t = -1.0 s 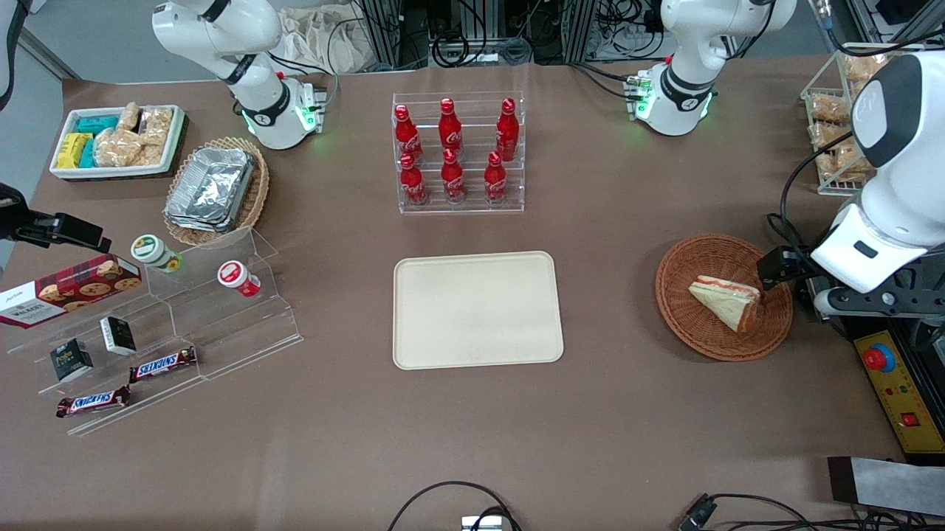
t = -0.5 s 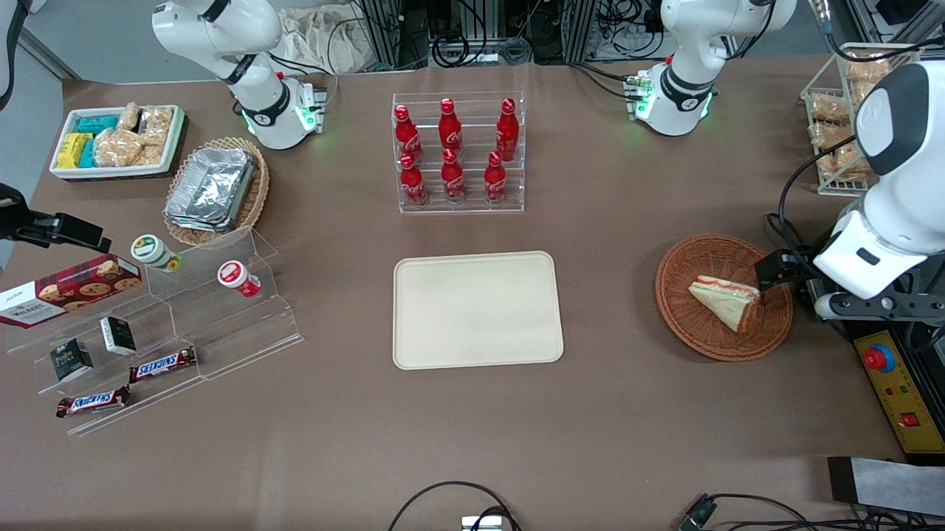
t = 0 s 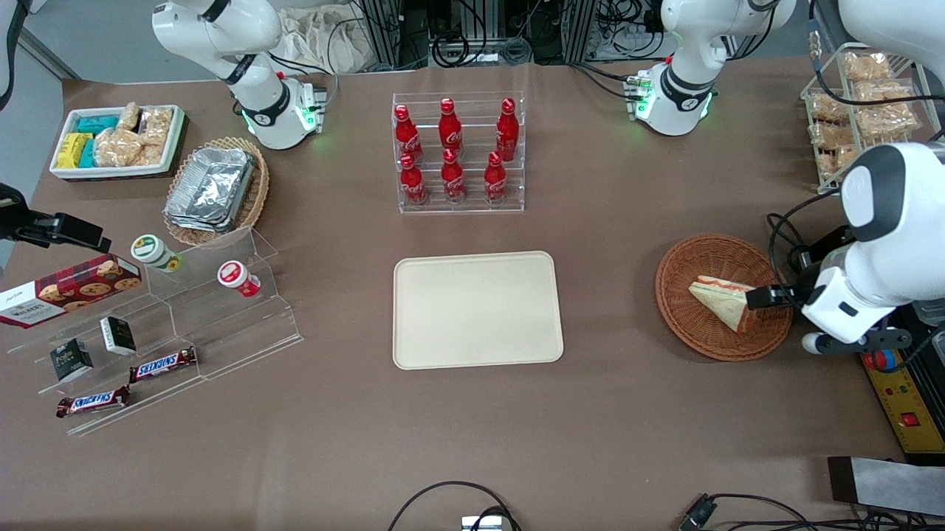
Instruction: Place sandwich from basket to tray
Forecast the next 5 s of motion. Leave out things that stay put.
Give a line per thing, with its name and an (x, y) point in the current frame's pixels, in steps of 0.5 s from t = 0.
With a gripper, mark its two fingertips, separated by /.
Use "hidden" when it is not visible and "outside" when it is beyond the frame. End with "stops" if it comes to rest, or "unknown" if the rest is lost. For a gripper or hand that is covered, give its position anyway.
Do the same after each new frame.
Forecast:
triangular sandwich: (727, 301) (727, 301) (727, 301) (727, 301) (722, 299) (734, 294) (684, 267) hidden hidden hidden hidden
gripper: (753, 305)/(803, 300) (737, 314)/(775, 297) (735, 310)/(771, 291) (730, 307)/(762, 287) (723, 306)/(748, 289) (736, 298)/(751, 291) (680, 273)/(692, 272) (586, 267)/(597, 266) (537, 287)/(546, 286) (538, 304)/(546, 304) (538, 309)/(551, 308)

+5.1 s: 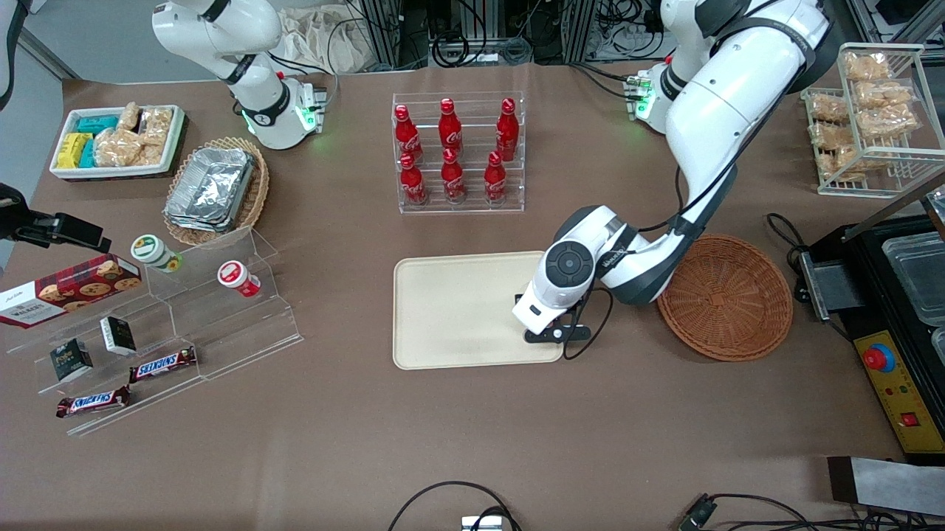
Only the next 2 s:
gripper: (536, 310)/(554, 309) (539, 311)/(580, 306) (567, 293)/(613, 285) (630, 281)/(678, 278) (745, 271)/(802, 274)

